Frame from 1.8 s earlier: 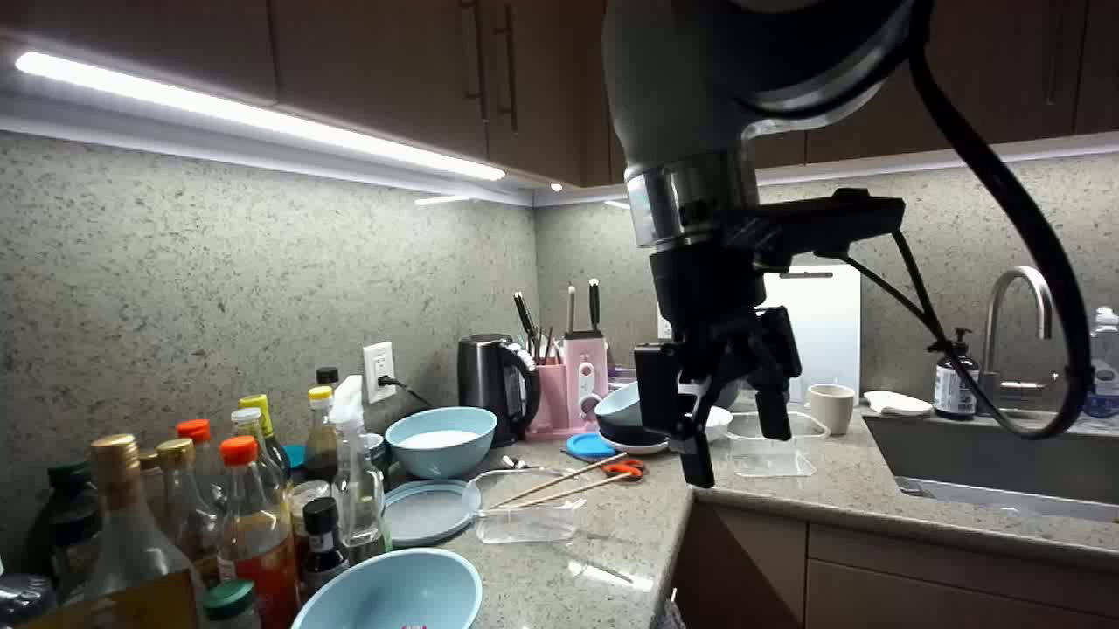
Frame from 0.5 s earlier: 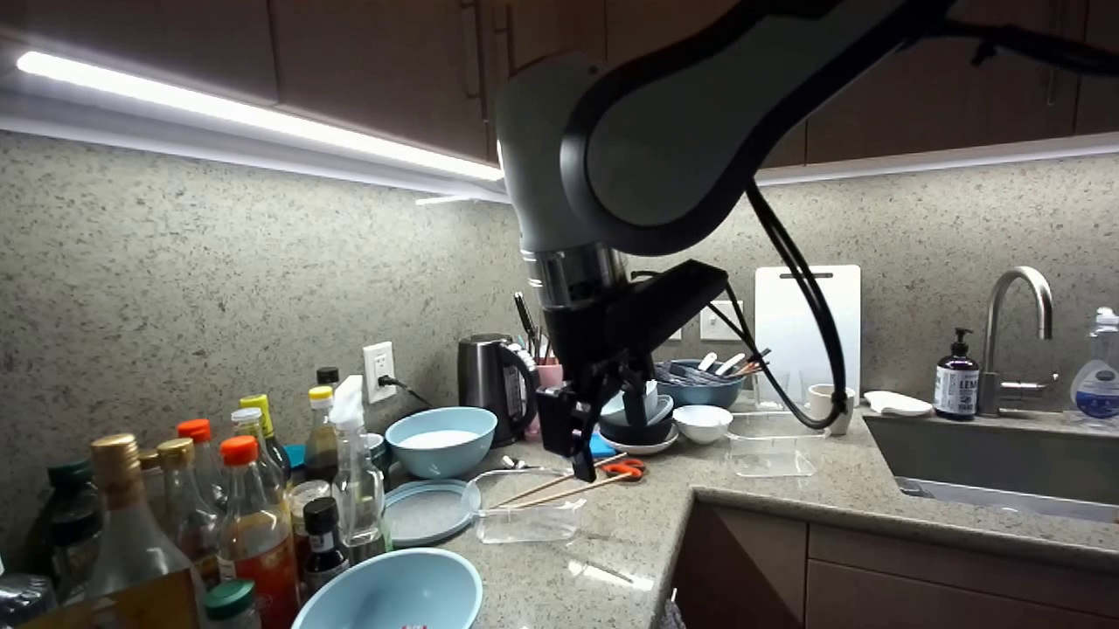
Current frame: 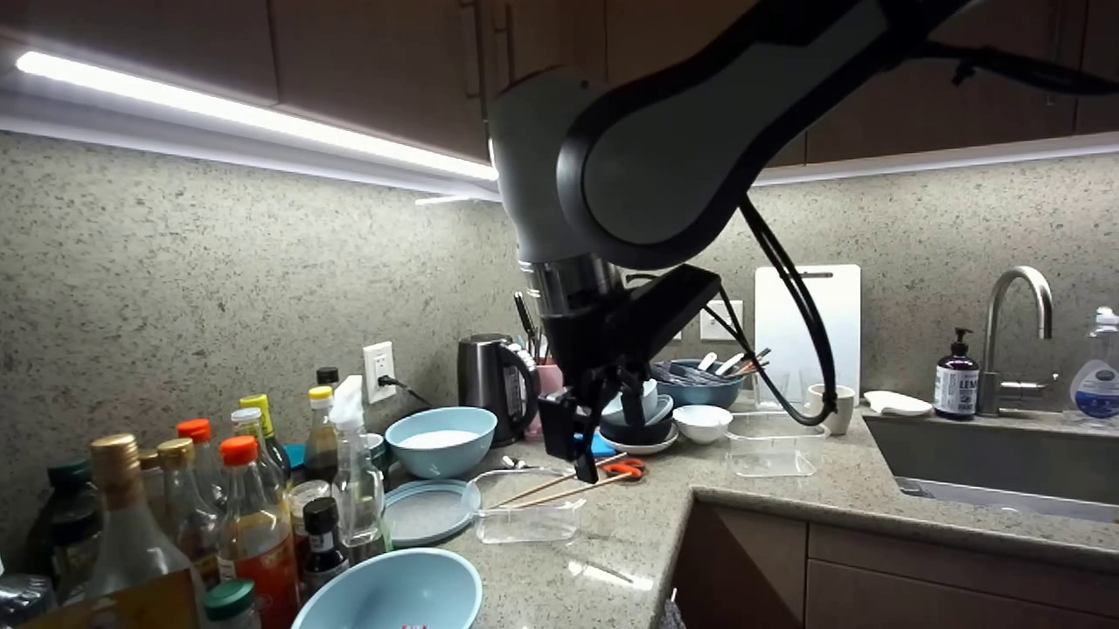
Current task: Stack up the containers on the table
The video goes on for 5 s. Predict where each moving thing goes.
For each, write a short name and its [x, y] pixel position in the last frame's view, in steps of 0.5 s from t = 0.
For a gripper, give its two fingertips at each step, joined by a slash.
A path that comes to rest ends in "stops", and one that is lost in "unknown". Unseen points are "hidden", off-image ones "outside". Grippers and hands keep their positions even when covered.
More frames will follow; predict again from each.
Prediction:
gripper: [635, 425]/[590, 476] [609, 440]/[562, 478] [573, 461]/[530, 494] [578, 465]/[543, 502] [551, 490]/[525, 526] [531, 516]/[516, 552] [522, 519]/[512, 547] [511, 514]/[507, 525] [515, 509]/[513, 513] [525, 512]/[517, 533] [527, 524]/[521, 541]

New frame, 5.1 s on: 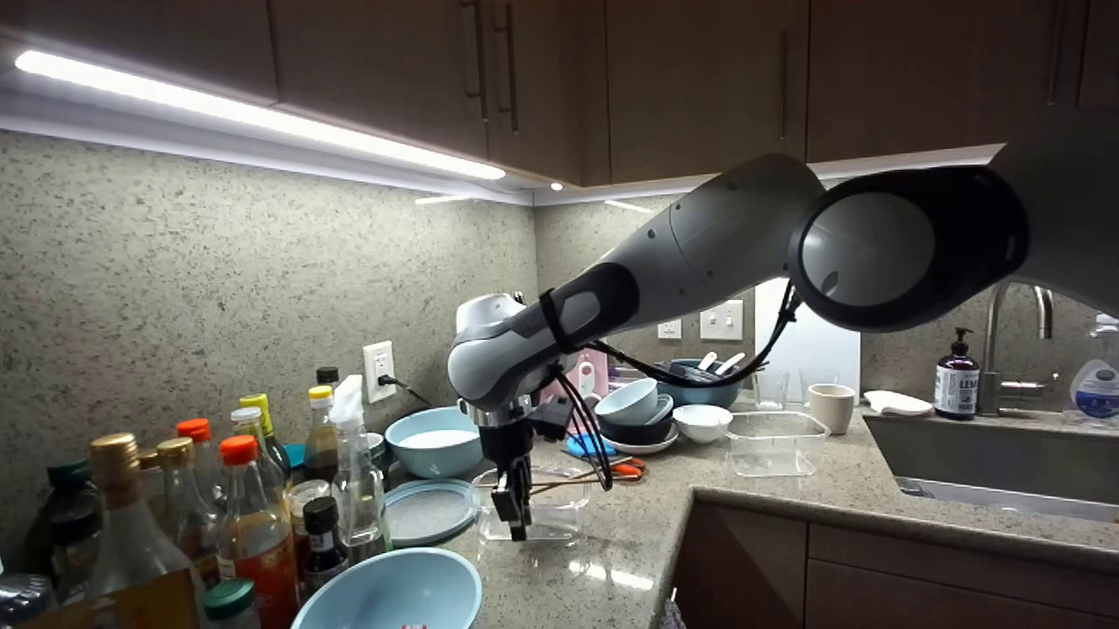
shallow clear plastic container: [532, 507] [531, 495] [544, 480] [546, 453] [550, 428] [568, 418] [592, 412] [661, 395] [723, 399] [735, 403] [741, 401]
wooden chopsticks: [565, 482] [566, 476] [579, 461] [581, 434] [586, 409] [616, 397] [642, 390] [710, 378] [773, 386] [786, 392] [785, 393]
gripper: [526, 524]/[520, 539] [523, 517]/[522, 519] [537, 504]/[535, 506] [527, 472]/[525, 474] [530, 443]/[528, 445] [543, 434]/[540, 436] [570, 426]/[568, 427] [637, 400]/[635, 401] [692, 400]/[689, 400] stops

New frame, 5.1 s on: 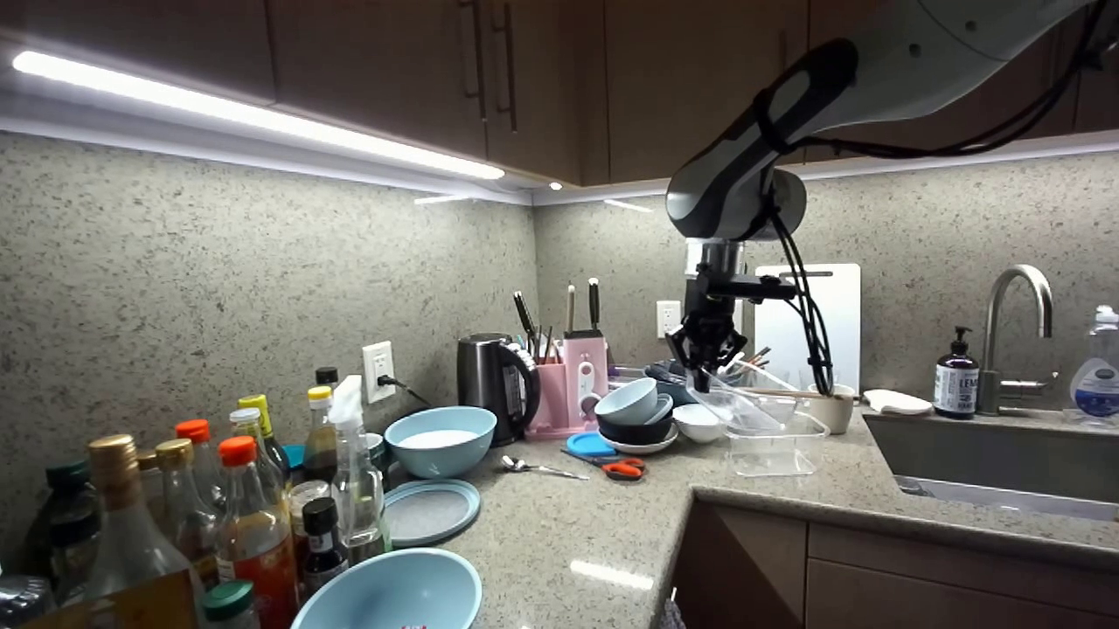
shallow clear plastic container: [741, 400] [808, 398] [837, 398] [826, 395] [815, 392] [804, 390] [798, 398] [792, 406] [785, 412] [776, 410] [769, 408]
wooden chopsticks: [785, 393] [857, 388] [890, 386] [875, 382] [860, 378] [846, 374] [837, 380] [829, 385] [819, 389] [801, 383] [788, 382]
gripper: [704, 394]/[700, 394] [773, 399]/[769, 399] [799, 401]/[795, 402] [795, 403]/[792, 404] [775, 397]/[773, 398] [783, 400]/[781, 401] [780, 407]/[779, 408] [780, 416]/[779, 417] [786, 420]/[786, 420] [783, 414]/[784, 415] [774, 413]/[775, 414]

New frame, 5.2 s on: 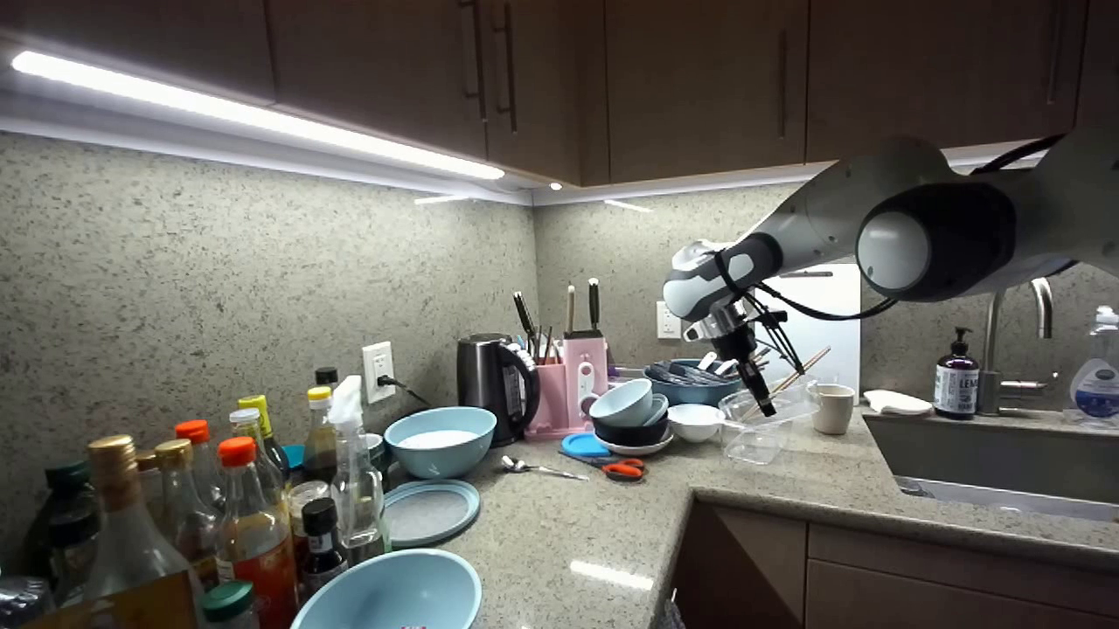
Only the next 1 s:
gripper: [769, 411]/[772, 415] [764, 395]/[766, 407] [746, 358]/[741, 374]

